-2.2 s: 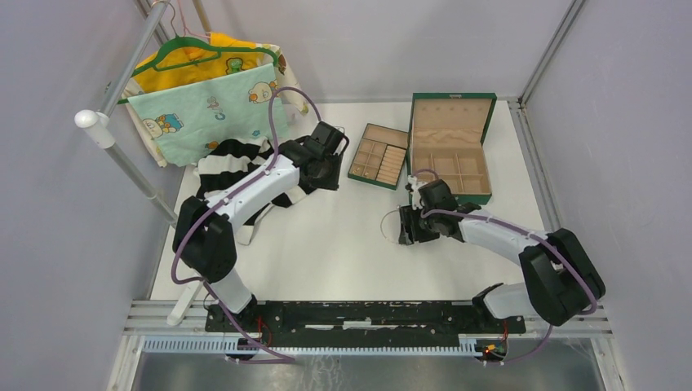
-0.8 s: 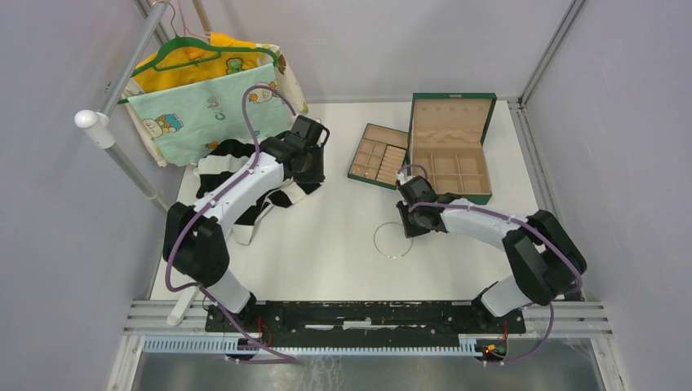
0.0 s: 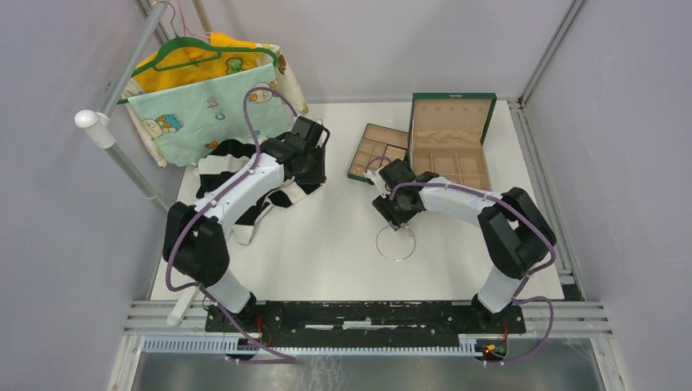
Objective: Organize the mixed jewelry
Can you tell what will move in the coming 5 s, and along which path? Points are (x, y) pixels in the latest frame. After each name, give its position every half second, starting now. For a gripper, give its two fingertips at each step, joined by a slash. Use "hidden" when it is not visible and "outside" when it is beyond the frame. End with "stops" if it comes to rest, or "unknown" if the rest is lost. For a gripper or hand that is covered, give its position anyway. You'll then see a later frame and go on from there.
thin silver hoop necklace: (396, 243) (387, 238) (394, 242) (398, 245) (397, 245) (396, 245) (394, 247) (393, 245) (398, 220) (432, 181) (436, 141)
robot's right gripper: (393, 226)/(404, 215) (399, 226)/(399, 226) (415, 243)/(415, 243) (412, 242)/(420, 242) (412, 251)/(419, 251) (411, 252)/(416, 252) (410, 253)/(415, 253) (412, 249)/(414, 249) (415, 229)/(417, 229) (443, 188)/(445, 189) (454, 152)/(456, 152)

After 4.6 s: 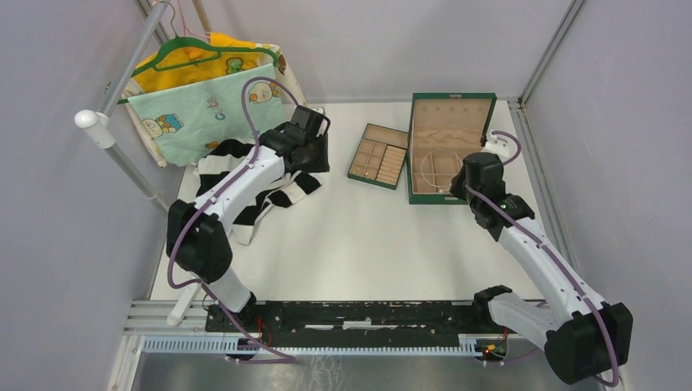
thin silver hoop necklace: (441, 170) (435, 130) (433, 122) stops
green tray with tan compartments: (378, 156) (378, 156) (378, 156) (378, 156) (378, 156) (378, 156) (378, 156) (378, 156) (375, 159) (365, 172) (361, 220)
robot's left gripper: (321, 169)/(328, 169) (320, 169)/(326, 169) (317, 167)/(324, 167) (315, 166)/(321, 166) (315, 164)/(322, 164) (317, 163)/(325, 163) (339, 152)/(349, 151) (350, 162)/(359, 161) (353, 161)/(357, 161) (342, 177)/(342, 177) (337, 223)/(337, 223)
robot's right gripper: (454, 180)/(456, 181) (451, 141)/(453, 142) (445, 128)/(447, 129) (450, 130)/(452, 130) (449, 134)/(450, 135) (450, 135)/(463, 139) (471, 174)/(486, 177) (473, 179)/(487, 183) (470, 181)/(485, 184) (459, 185)/(473, 187) (401, 199)/(415, 191)

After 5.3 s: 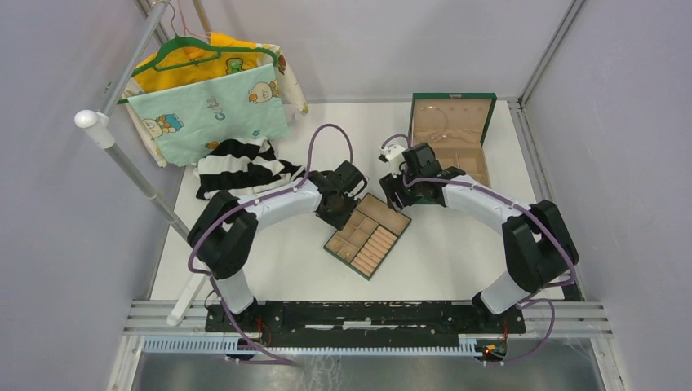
green tray with tan compartments: (368, 235) (368, 235) (382, 217) (397, 198) (419, 182) (439, 173) (459, 164) (453, 166) stops
robot's left gripper: (331, 221)/(340, 227) (308, 194)/(320, 196) (306, 171)/(318, 172) (302, 156)/(313, 157) (305, 160)/(316, 160) (307, 160)/(319, 160) stops
robot's right gripper: (389, 205)/(401, 195) (391, 213)/(399, 206) (396, 213)/(396, 213) (408, 199)/(408, 199) (462, 177)/(462, 177) (501, 178)/(501, 178) (496, 167)/(496, 167) (487, 168)/(487, 168) stops

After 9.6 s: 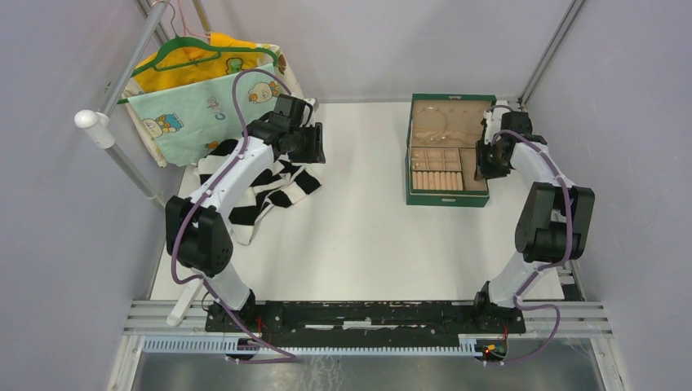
thin silver hoop necklace: (430, 124) (430, 124) (430, 124) (430, 124) (428, 141) hidden hidden hidden hidden hidden hidden
green lidded jewelry box: (449, 150) (449, 150) (449, 150) (449, 150) (449, 160) (449, 173) stops
robot's left gripper: (313, 160)/(324, 160) (313, 163)/(324, 163) (313, 163)/(325, 163) (314, 163)/(325, 163) (314, 163)/(325, 162) (316, 162)/(327, 162) (318, 161)/(329, 161) (318, 162)/(330, 162) (317, 152)/(329, 151) (283, 88)/(301, 86) (249, 79)/(284, 74)
robot's right gripper: (475, 177)/(483, 176) (474, 166)/(486, 166) (482, 123)/(500, 125) (481, 70)/(500, 76) (472, 99)/(491, 103) (475, 145)/(496, 147) (444, 163)/(461, 162) (441, 181)/(457, 180) (461, 114)/(486, 114) (521, 103)/(562, 110) (552, 93)/(596, 108)

